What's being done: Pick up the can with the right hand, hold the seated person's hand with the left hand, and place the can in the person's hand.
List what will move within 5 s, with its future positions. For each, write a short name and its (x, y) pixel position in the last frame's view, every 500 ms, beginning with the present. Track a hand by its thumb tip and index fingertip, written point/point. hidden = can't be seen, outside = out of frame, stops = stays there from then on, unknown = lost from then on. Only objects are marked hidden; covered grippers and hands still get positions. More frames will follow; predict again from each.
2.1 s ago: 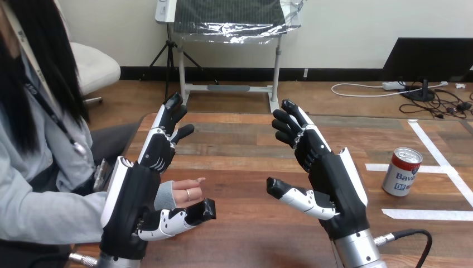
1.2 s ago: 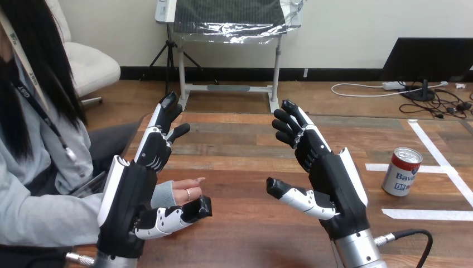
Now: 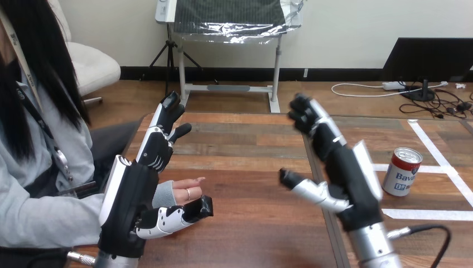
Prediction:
left robot hand: (209, 206)/(175, 94) (210, 207)/(176, 95) (207, 206)/(172, 94) (204, 204)/(169, 93) (203, 204)/(170, 93) (202, 206)/(169, 94) (201, 208)/(167, 94) (200, 209)/(166, 93) (200, 210)/(165, 93) (199, 211)/(164, 93) (197, 212)/(162, 93)
right robot hand: (283, 175)/(299, 96) (302, 153)/(327, 73) (314, 132)/(347, 50) (337, 119)/(376, 40) (364, 106)/(410, 39) (376, 100)/(426, 46) (383, 101)/(433, 57) (390, 103)/(442, 64) (392, 108)/(447, 73) (387, 117)/(441, 87) (385, 122)/(438, 95)

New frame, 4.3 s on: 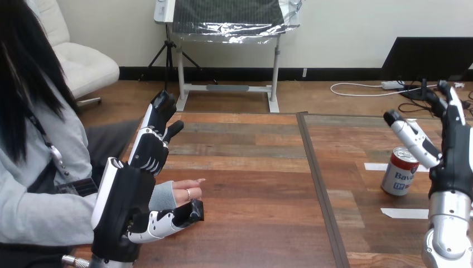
red and white Bavaria can: (401, 172) (401, 172) (401, 172) (401, 172) (401, 172) (399, 171) (397, 171) (395, 171) (390, 170) stops
left robot hand: (200, 210)/(165, 93) (198, 211)/(163, 93) (196, 213)/(161, 94) (194, 213)/(160, 94) (191, 215)/(156, 97) (188, 216)/(153, 98) (187, 217)/(150, 97) (186, 218)/(148, 95) stops
right robot hand: (388, 115)/(443, 84) (386, 120)/(439, 92) (384, 126)/(435, 100) (382, 130)/(431, 107) (381, 134)/(428, 113) (379, 135)/(426, 116) (378, 134)/(425, 115) (377, 132)/(424, 114) (374, 131)/(420, 112) (372, 131)/(418, 111) (367, 132)/(411, 112)

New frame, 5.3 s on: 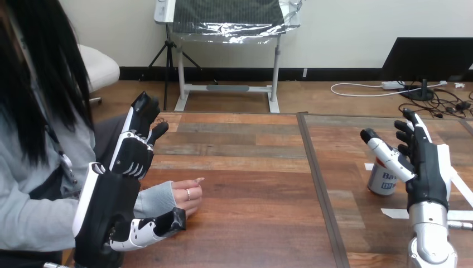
red and white Bavaria can: (387, 171) (387, 171) (387, 171) (387, 171) (387, 171) (387, 171) (387, 171) (385, 171) (381, 171) (377, 171) (376, 171)
right robot hand: (364, 133)/(407, 112) (369, 133)/(414, 110) (371, 131)/(418, 107) (373, 131)/(421, 107) (374, 131)/(424, 108) (374, 134)/(427, 112) (372, 141)/(426, 121) (368, 146)/(423, 129) (367, 150)/(420, 134) (366, 153)/(417, 138) (363, 157)/(412, 143)

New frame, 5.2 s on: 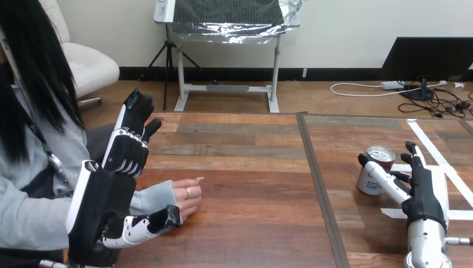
red and white Bavaria can: (376, 171) (368, 170) (367, 170) (367, 170) (366, 170) (362, 170) stops
left robot hand: (176, 215)/(137, 91) (175, 218)/(137, 93) (174, 220)/(137, 93) (174, 222)/(139, 94) (174, 224)/(140, 95) (173, 224)/(140, 96) (170, 223)/(137, 95) (167, 222)/(134, 95) (166, 222)/(134, 94) (163, 221)/(131, 93) (161, 219)/(126, 91)
right robot hand: (361, 158)/(409, 144) (361, 158)/(407, 147) (359, 158)/(404, 147) (357, 159)/(401, 147) (354, 159)/(400, 145) (353, 155)/(398, 142) (349, 156)/(396, 142) (348, 155)/(395, 142) (351, 151)/(399, 138) (356, 147)/(405, 134) (369, 138)/(415, 129)

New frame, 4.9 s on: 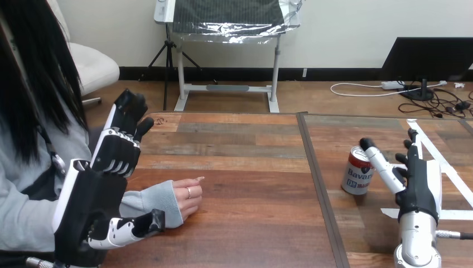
left robot hand: (161, 220)/(127, 91) (159, 216)/(122, 89) (158, 213)/(119, 87) (161, 215)/(123, 87) (162, 216)/(126, 87) (162, 216)/(126, 87) (163, 217)/(127, 87) (163, 217)/(127, 88) (159, 215)/(122, 89) (155, 215)/(116, 89) (155, 216)/(116, 90)
right robot hand: (364, 141)/(412, 132) (391, 126)/(428, 116) (415, 113)/(442, 99) (427, 107)/(436, 85) (433, 102)/(431, 78) (410, 101)/(436, 84) (390, 109)/(439, 96) (372, 123)/(430, 109) (356, 136)/(418, 115) (352, 148)/(417, 121) (351, 160)/(417, 130)

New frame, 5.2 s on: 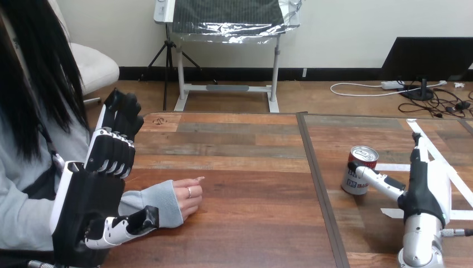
left robot hand: (154, 216)/(116, 90) (159, 220)/(117, 91) (158, 223)/(118, 93) (160, 228)/(119, 97) (159, 232)/(118, 99) (157, 234)/(116, 104) (155, 235)/(115, 107) (154, 237)/(116, 110) (155, 241)/(117, 111) stops
right robot hand: (350, 165)/(415, 135) (345, 173)/(407, 140) (343, 182)/(404, 148) (341, 184)/(399, 152) (340, 186)/(397, 153) (339, 185)/(396, 152) (338, 180)/(395, 147) (336, 175)/(391, 140) stops

